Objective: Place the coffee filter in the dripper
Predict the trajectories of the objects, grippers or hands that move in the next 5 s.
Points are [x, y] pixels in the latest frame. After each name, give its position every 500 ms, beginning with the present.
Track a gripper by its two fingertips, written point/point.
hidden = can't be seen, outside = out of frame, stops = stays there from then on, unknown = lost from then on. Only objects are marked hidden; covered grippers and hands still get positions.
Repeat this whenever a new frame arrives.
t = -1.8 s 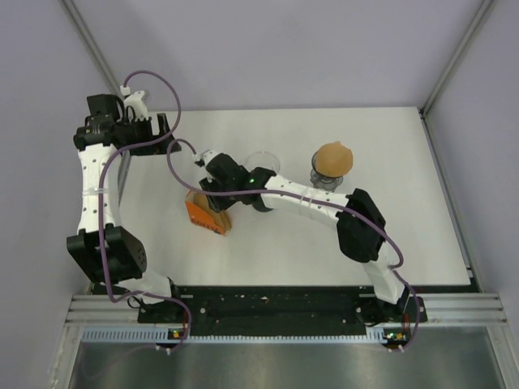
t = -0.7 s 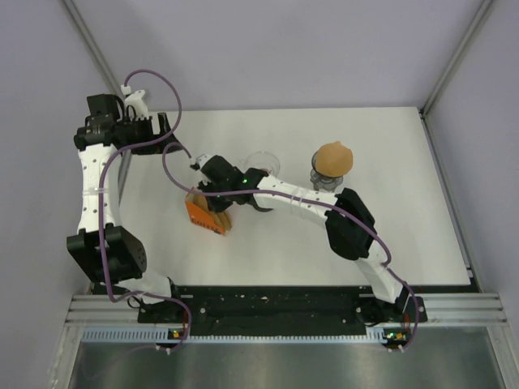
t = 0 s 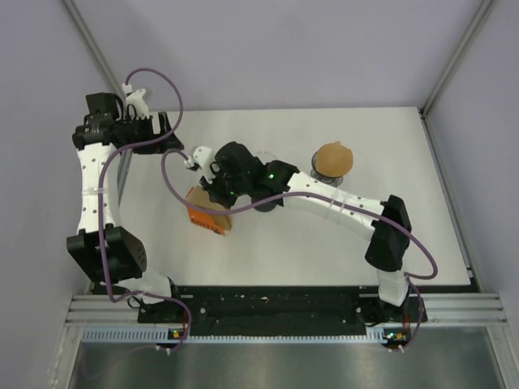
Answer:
brown paper coffee filter: [208, 204] [224, 184] [240, 165] [244, 159] [239, 153] [232, 138] [237, 136] [242, 133] [248, 143] [255, 155] [260, 156]
robot's left gripper: [162, 147]/[183, 146] [167, 133]/[185, 134] [218, 141]/[237, 157] [230, 157]/[242, 167] [226, 155]/[226, 155] [221, 133]/[221, 133] [226, 128]/[226, 128] [225, 125]/[225, 125] [234, 140]/[234, 140] [249, 152]/[249, 152] [253, 160]/[253, 160]
robot's right gripper: [210, 200]/[210, 200] [231, 179]/[231, 179] [238, 175]/[237, 174] [240, 171]/[240, 171] [242, 170]/[242, 170] [251, 155]/[273, 122] [240, 125]/[268, 118] [256, 130]/[257, 130] [264, 147]/[266, 147] [267, 154]/[276, 152] [269, 153]/[284, 148]

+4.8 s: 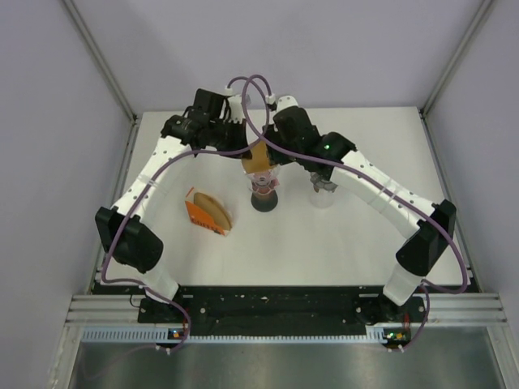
robot's left gripper: [252, 157]/[252, 157] [253, 161]/[253, 161] [248, 160]/[256, 162] [242, 151]/[258, 156] [223, 148]/[241, 150] [228, 160]/[244, 159] [233, 166]/[246, 163] [237, 165]/[247, 164] [239, 164]/[251, 164] [227, 142]/[250, 145] [156, 134]/[184, 130]
robot's right gripper: [269, 153]/[281, 150] [272, 151]/[288, 146] [274, 149]/[291, 143] [271, 149]/[277, 146] [258, 158]/[259, 158] [258, 168]/[259, 168] [259, 171]/[260, 171] [260, 170]/[261, 170] [262, 155]/[262, 154] [301, 112]/[334, 104] [400, 132]/[431, 144]

